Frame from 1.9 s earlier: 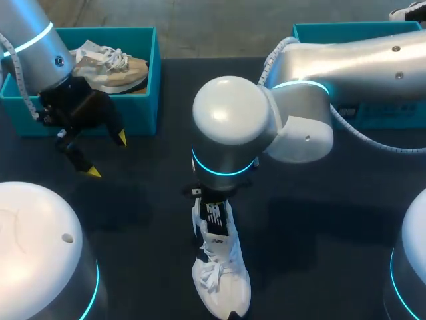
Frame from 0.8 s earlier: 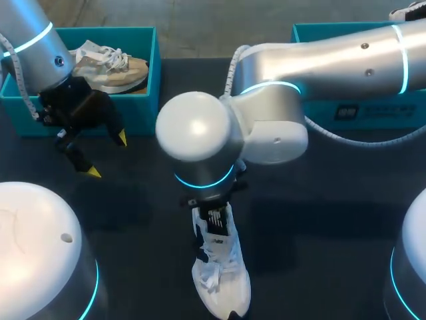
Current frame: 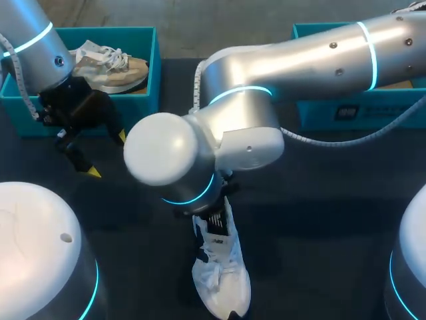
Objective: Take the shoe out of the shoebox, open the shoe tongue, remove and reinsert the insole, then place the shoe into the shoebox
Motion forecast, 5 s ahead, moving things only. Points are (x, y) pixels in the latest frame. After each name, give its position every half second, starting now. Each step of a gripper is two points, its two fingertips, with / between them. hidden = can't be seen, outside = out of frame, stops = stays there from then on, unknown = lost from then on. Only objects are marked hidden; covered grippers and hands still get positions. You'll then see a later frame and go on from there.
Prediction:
robot's left gripper: (121, 147)/(99, 175) (113, 140)/(91, 169) (111, 141)/(88, 169) (106, 138)/(84, 166) stops
robot's right gripper: (216, 210)/(216, 210) (215, 210)/(215, 210) (216, 211)/(216, 211) (221, 210)/(221, 210) (217, 213)/(217, 213) (221, 206)/(221, 206) (224, 205)/(224, 205) (217, 209)/(217, 209) (218, 199)/(218, 199) (217, 208)/(217, 208) (212, 209)/(212, 209)

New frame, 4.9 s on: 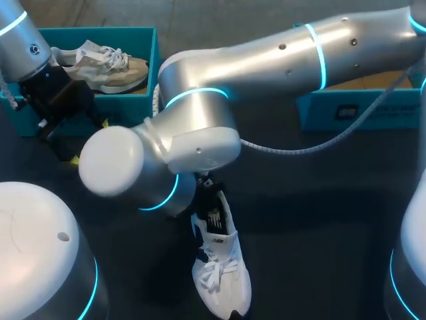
robot's right gripper: (213, 209)/(213, 209) (214, 214)/(214, 214) (215, 216)/(215, 216) (212, 215)/(212, 215) (215, 221)/(215, 221) (213, 224)/(219, 223) (210, 227)/(226, 224) (200, 229)/(237, 223) (199, 231)/(237, 225) (201, 235)/(240, 229) (201, 235)/(241, 229)

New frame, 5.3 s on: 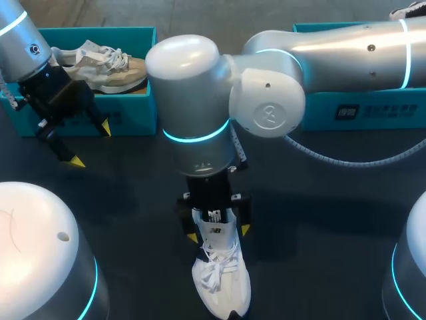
robot's right gripper: (199, 240)/(240, 233) (202, 248)/(245, 241) (200, 266)/(244, 258) (210, 268)/(235, 264) (220, 246)/(230, 244) (221, 236)/(228, 235) (216, 229)/(225, 227) (215, 224)/(227, 219) (207, 213)/(225, 196) (202, 220)/(213, 187) (214, 199)/(207, 166)

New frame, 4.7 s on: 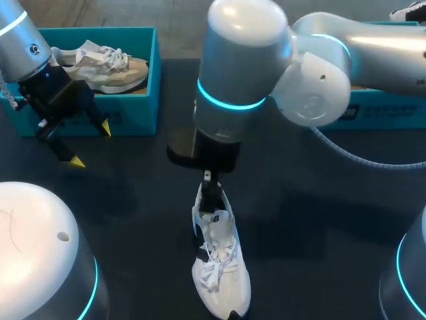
white sneaker: (220, 255) (220, 255) (220, 255) (220, 255) (220, 255) (220, 255) (225, 252) (230, 249) (240, 221) (249, 205) (264, 170)
robot's right gripper: (205, 214)/(208, 180) (211, 197)/(202, 165) (207, 197)/(199, 167) (208, 201)/(200, 172) (213, 207)/(206, 178) (215, 204)/(209, 177) (214, 204)/(209, 183) (212, 197)/(212, 192) (226, 168)/(226, 163) (236, 147)/(236, 142) (246, 121)/(245, 116)

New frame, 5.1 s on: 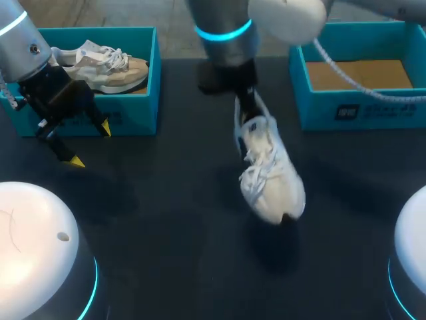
white sneaker: (268, 162) (302, 102) (315, 81) (349, 48) (363, 35) (372, 28) (385, 27) (381, 34) (368, 32) stops
robot's right gripper: (251, 109)/(250, 104) (285, 55)/(284, 51) (289, 48)/(287, 44) (323, 5)/(321, 1) outside outside outside (404, 1)/outside (408, 5)/(412, 3) (411, 4)/(415, 2) (425, 16)/outside

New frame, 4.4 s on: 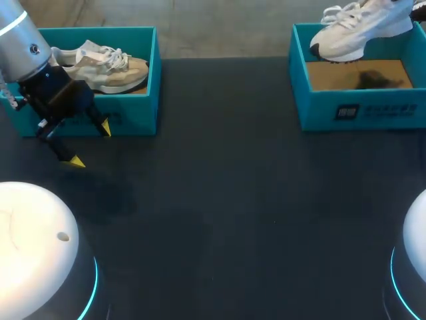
white sneaker: (363, 28) (365, 29) (367, 31) (369, 32) (370, 39) (371, 45) (371, 52) (372, 58) (373, 65) (372, 73) (371, 75)
robot's right gripper: (408, 4)/(412, 1) (425, 12)/outside (425, 21)/outside (425, 26)/outside (425, 35)/outside outside outside outside outside outside outside

